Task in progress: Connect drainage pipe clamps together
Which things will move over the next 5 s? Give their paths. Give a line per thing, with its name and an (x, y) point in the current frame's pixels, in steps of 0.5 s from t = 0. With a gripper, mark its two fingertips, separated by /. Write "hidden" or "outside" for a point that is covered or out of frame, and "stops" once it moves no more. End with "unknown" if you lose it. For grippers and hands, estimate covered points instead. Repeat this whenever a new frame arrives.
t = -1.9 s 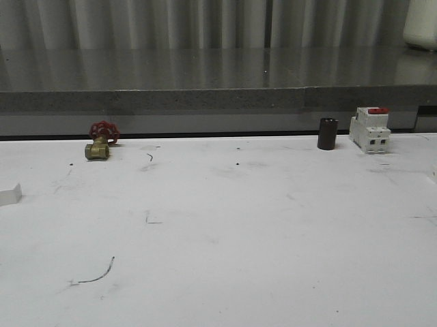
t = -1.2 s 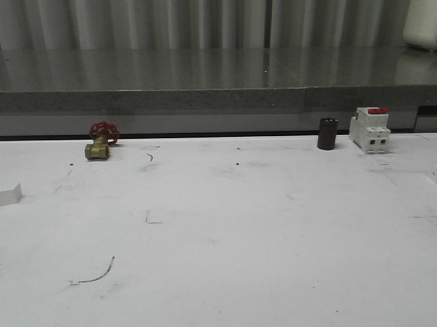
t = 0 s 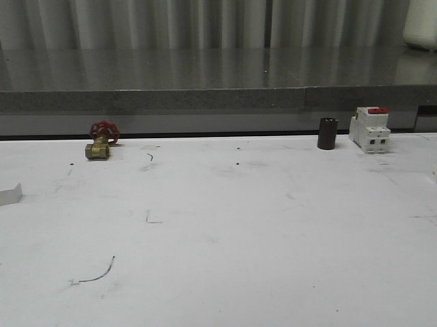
white half-ring pipe clamp: (5, 197) (5, 197) (5, 197) (5, 197) (5, 197) (5, 197) (5, 197) (7, 197) (16, 185) (108, 187) (143, 196)
robot's left gripper: outside outside outside outside outside outside outside outside outside (82, 177)/(94, 178) (125, 205)/(137, 206)

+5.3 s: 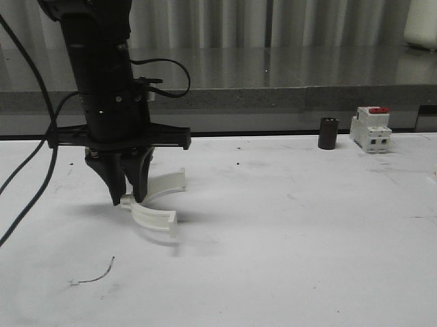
white half-ring pipe clamp: (152, 202) (152, 202) (151, 207) (150, 212) stops
robot's left gripper: (126, 204)/(138, 205) (126, 204)/(138, 205) (119, 204)/(146, 206) (120, 125)/(134, 125) outside outside outside outside stops

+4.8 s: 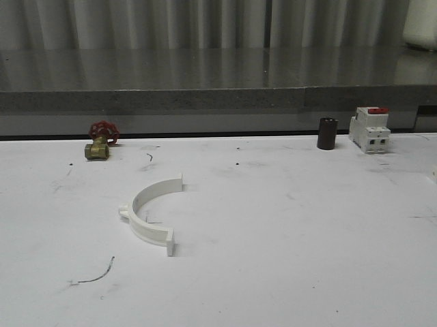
white half-ring pipe clamp: (435, 174) (435, 174) (434, 166) (432, 147) (430, 128) (376, 143) (287, 183) (230, 208) (221, 212) (211, 209) (209, 209)
robot's right gripper: outside outside outside outside outside (392, 166)/(414, 168) (272, 211)/(290, 212) (247, 208)/(265, 209) (235, 215)/(252, 217) (226, 213)/(243, 216) (224, 212)/(241, 215)

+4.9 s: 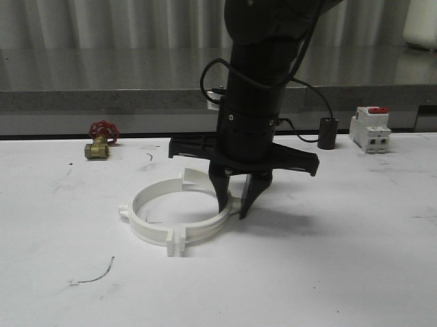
robot's right gripper: (224, 212)/(242, 215) (222, 215)/(240, 218) (209, 209)/(242, 218) (223, 178)/(268, 187) (294, 32)/(329, 40) outside outside outside stops

